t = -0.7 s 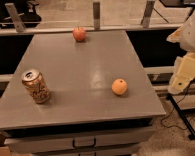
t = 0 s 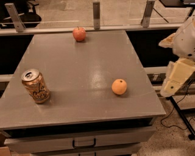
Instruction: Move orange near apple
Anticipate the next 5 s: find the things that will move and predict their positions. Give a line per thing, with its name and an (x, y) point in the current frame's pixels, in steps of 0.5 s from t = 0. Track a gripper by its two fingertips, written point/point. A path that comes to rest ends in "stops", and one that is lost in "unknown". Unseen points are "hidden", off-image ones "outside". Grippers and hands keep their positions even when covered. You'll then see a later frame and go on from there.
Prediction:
orange: (119, 87) (119, 87) (119, 87) (119, 86) (119, 85) (119, 78) (119, 72) (116, 60) (108, 41) (101, 30) (97, 28)
robot gripper: (164, 95)/(159, 44) (144, 103)/(140, 55) (125, 111)/(121, 66) (117, 103)/(116, 73) (113, 91)/(114, 77) (113, 84)/(114, 71) (113, 77)/(114, 64) (110, 65)/(112, 52) (102, 45)/(105, 34) (95, 33)/(99, 22) (91, 30)/(96, 21)

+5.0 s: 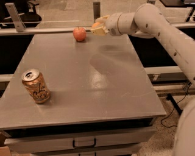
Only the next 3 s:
orange: (97, 28) (94, 29) (91, 32) (89, 37) (88, 39) (88, 40) (88, 41)
robot gripper: (91, 30)/(96, 21) (88, 32)/(93, 23) (85, 34)/(90, 26) (82, 38)/(88, 29) (80, 43)/(91, 27) (80, 46)/(97, 23) (85, 45)/(104, 22)

